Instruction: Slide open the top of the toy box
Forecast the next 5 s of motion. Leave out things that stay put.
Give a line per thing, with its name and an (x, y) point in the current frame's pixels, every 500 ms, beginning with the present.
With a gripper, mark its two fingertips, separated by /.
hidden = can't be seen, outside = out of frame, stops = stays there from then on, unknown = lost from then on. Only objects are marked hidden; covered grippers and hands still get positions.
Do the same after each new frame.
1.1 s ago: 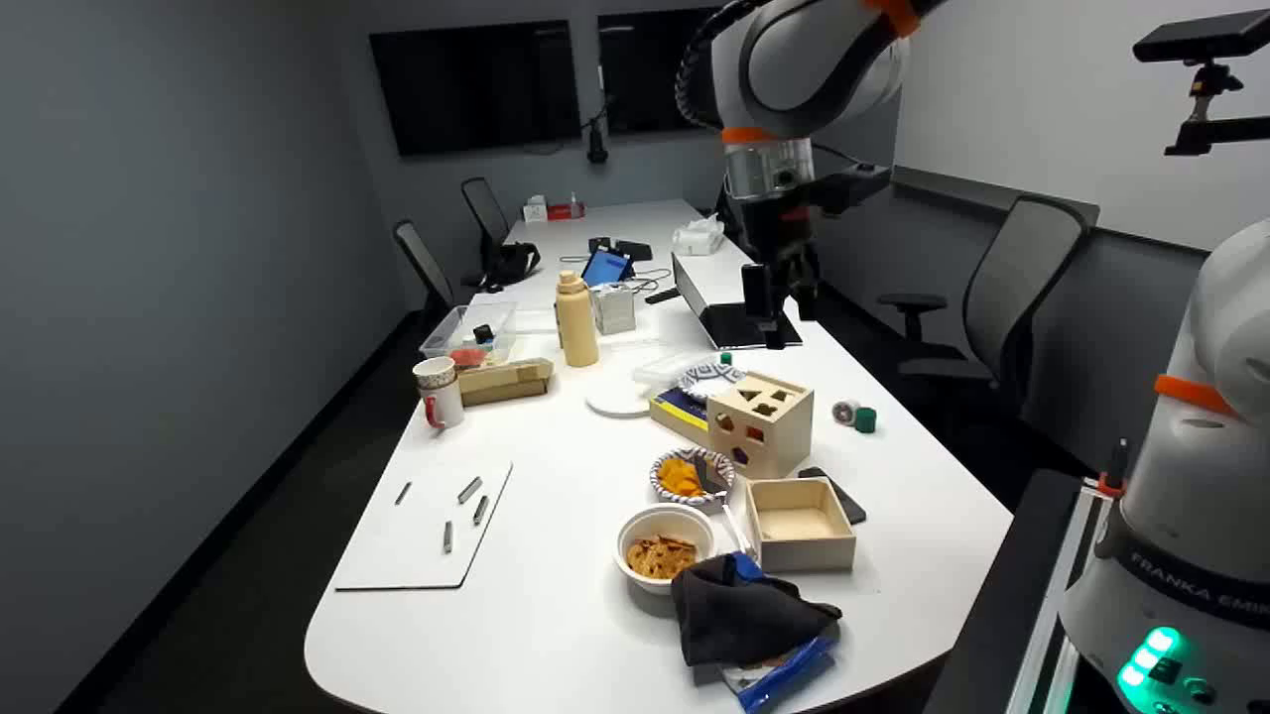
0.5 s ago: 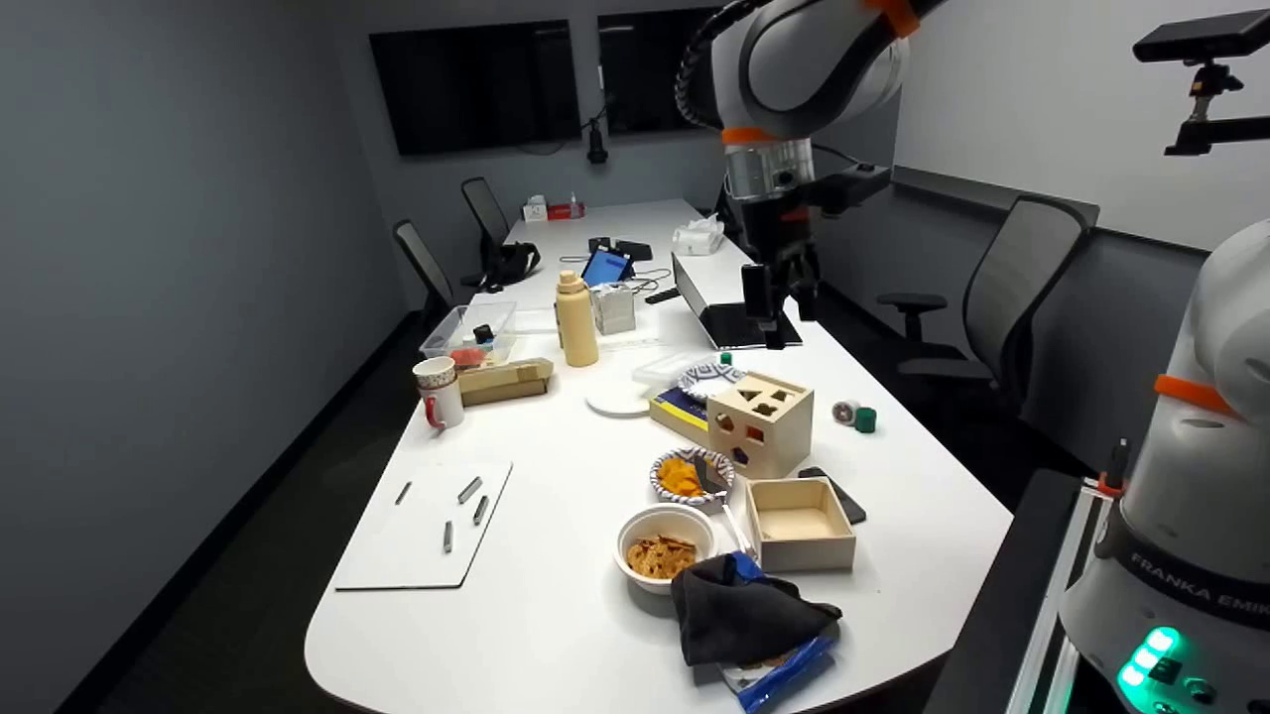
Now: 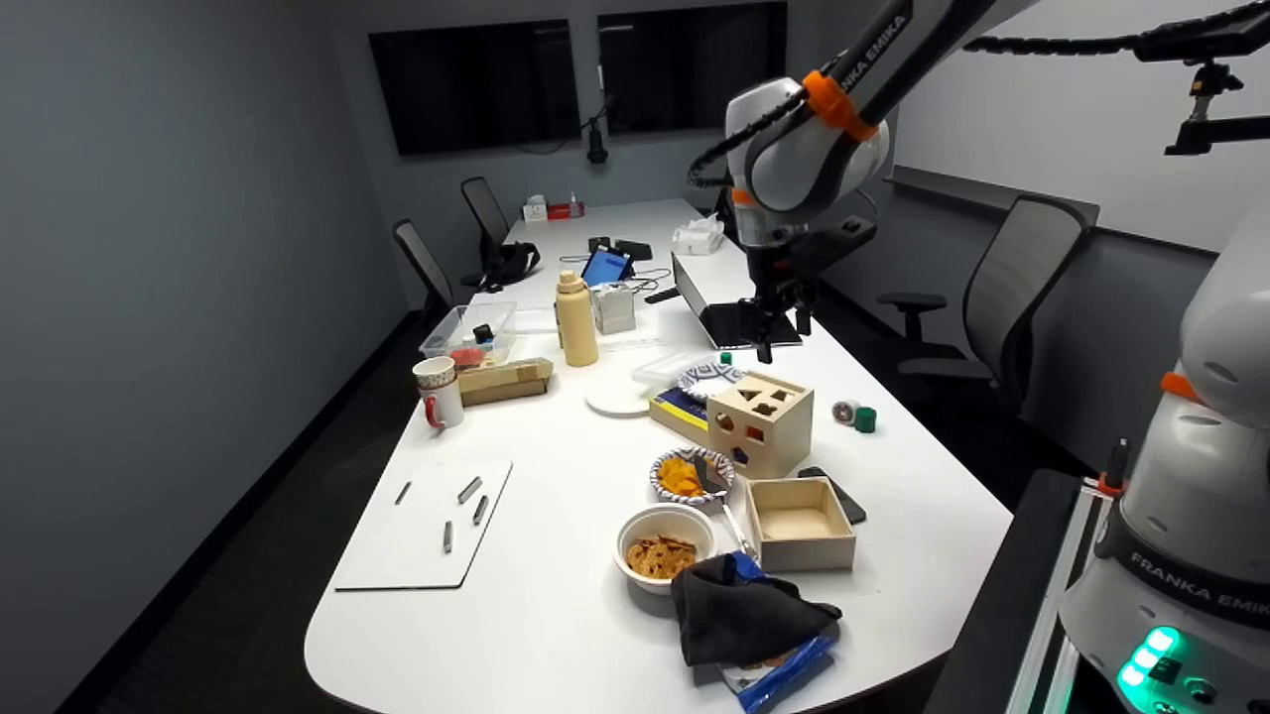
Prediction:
wooden toy box lid with shape cutouts: (760, 395) (760, 395) (760, 395) (760, 395) (760, 395) (760, 395) (756, 394) (747, 390) (739, 387) stops
gripper: (802, 334)/(767, 361) (806, 362)/(771, 390) (805, 373)/(769, 402) (803, 379)/(767, 408) (800, 383)/(765, 413) (797, 381)/(762, 410) (789, 383)/(755, 411) (781, 378)/(746, 406) (772, 375)/(738, 402) (764, 370)/(731, 397) (763, 363)/(731, 392)

